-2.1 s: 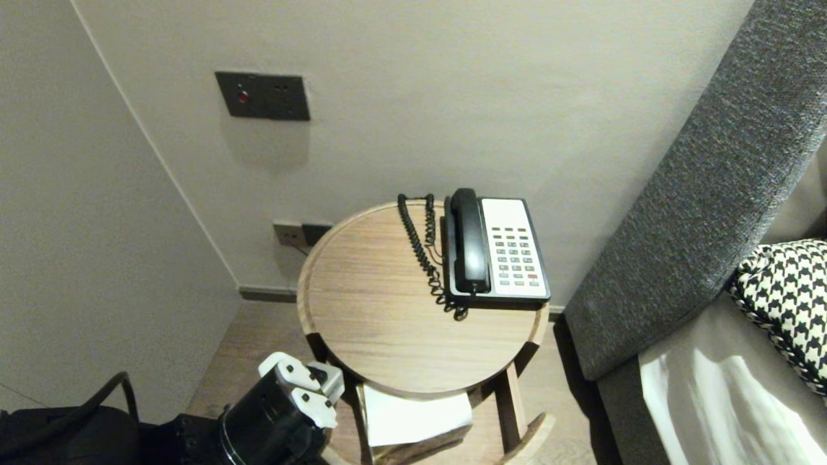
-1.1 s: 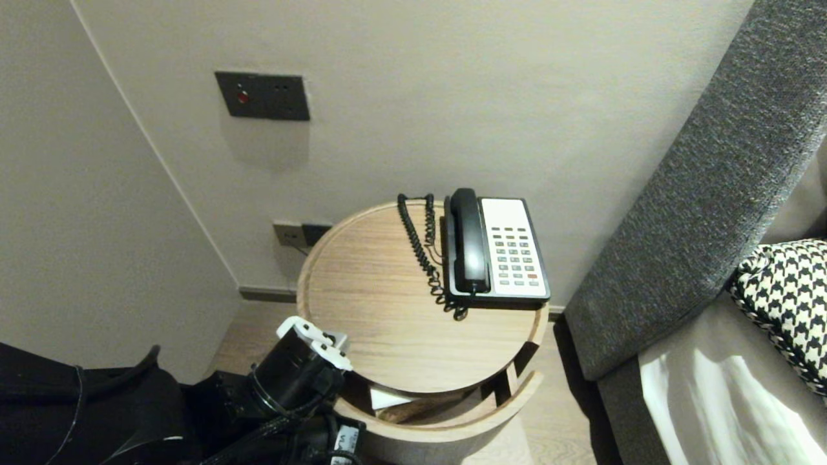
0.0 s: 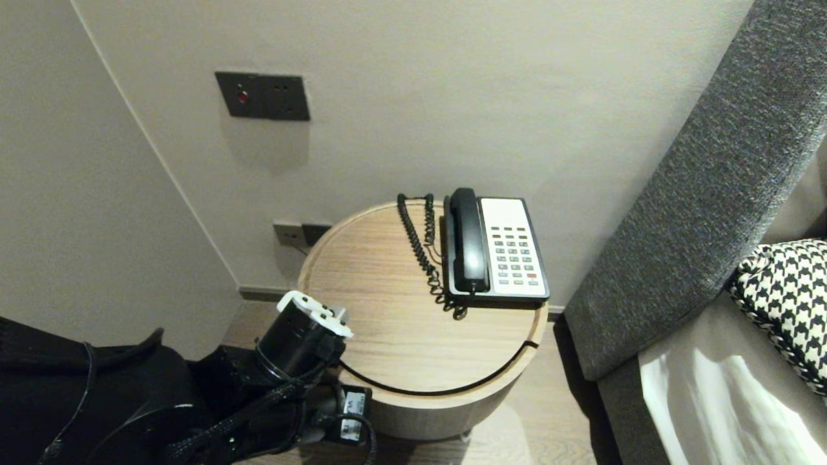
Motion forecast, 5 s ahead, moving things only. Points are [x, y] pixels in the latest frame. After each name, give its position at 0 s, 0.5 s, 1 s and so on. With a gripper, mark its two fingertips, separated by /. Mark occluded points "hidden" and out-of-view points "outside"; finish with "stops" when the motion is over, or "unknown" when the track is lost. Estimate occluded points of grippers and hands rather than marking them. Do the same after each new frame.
robot's left gripper: [360, 404]/[361, 404] [345, 420]/[346, 420] [272, 453]/[274, 453] [163, 398]/[165, 397] [76, 389]/[78, 388] outside outside outside outside stops

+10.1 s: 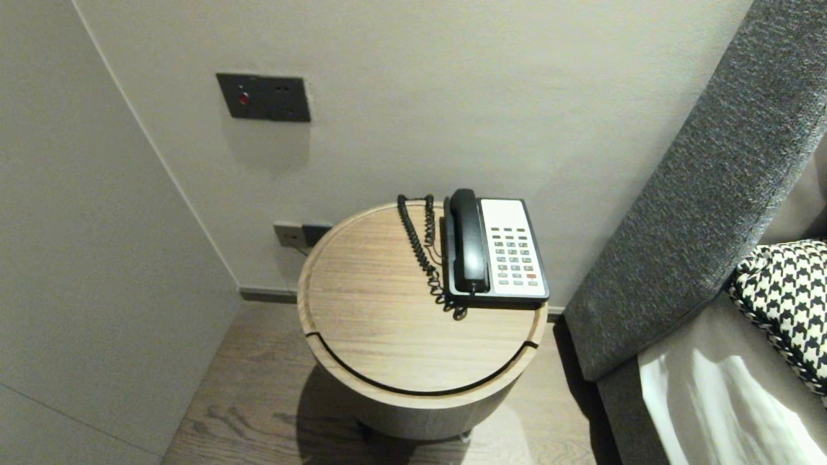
curved wooden drawer: [421, 354] [421, 354] [421, 354] [421, 354] [421, 354] [421, 354] [421, 354] [421, 354] [421, 359] [421, 366] [420, 400]
white and gold tissue pack: hidden hidden hidden hidden hidden hidden hidden hidden hidden [416, 364] [415, 396]
robot's right gripper: outside outside [722, 310]/[724, 310] [618, 331]/[619, 331] [553, 330]/[555, 330] [523, 345]/[525, 346] [505, 349]/[507, 349] [505, 365]/[507, 365] [504, 374]/[505, 374] [503, 385]/[504, 385] [507, 412]/[509, 412]

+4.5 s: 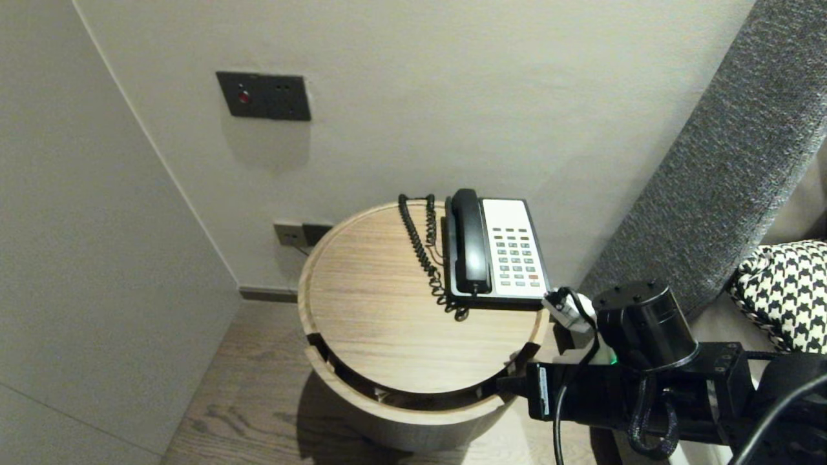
curved wooden drawer: [421, 367] [420, 402] [420, 436] [420, 455] stops
white and gold tissue pack: [416, 364] [415, 398] [415, 434] [414, 457] [413, 464] stops
robot's right gripper: [503, 386]/[505, 386] [507, 414]/[509, 414] [514, 452]/[516, 452] outside outside outside outside [592, 398]/[594, 398] [647, 409]/[648, 408] [671, 418]/[673, 417] [686, 423]/[688, 421]

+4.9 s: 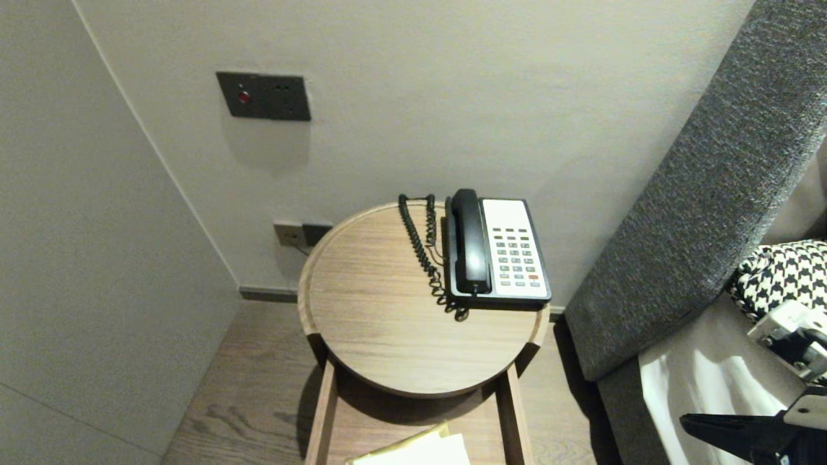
robot's right gripper: [684, 418]/[686, 417] [692, 443]/[693, 441] [654, 429]/[660, 420] [577, 444]/[602, 394] outside/[563, 438] outside/[525, 430] outside/[507, 438] outside/[495, 449] outside/[495, 461] outside outside

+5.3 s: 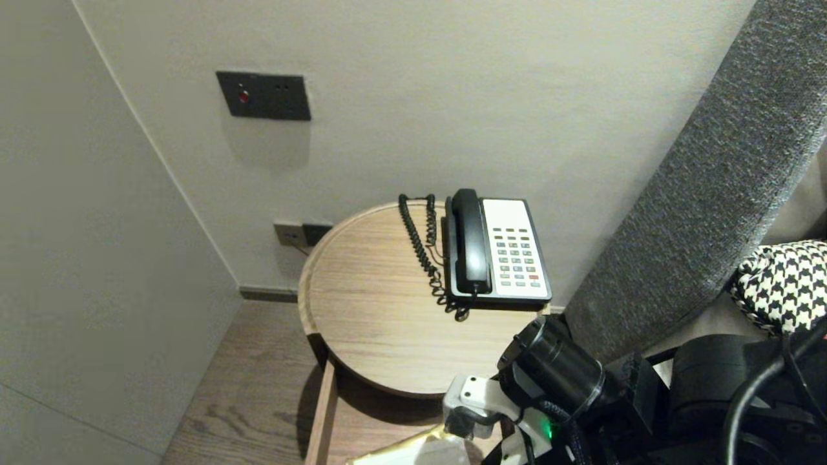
white and gold tissue pack: [413, 464] [413, 464] [413, 464] [413, 464] [413, 464] [413, 464] [413, 464] [412, 464] [406, 464] [402, 464] [395, 461]
robot's right gripper: outside/[487, 461] outside/[491, 448] outside/[483, 442] outside/[473, 434] outside/[469, 431] outside/[467, 433] outside/[472, 435] outside/[466, 435] outside/[455, 428] outside/[451, 432] outside/[445, 446]

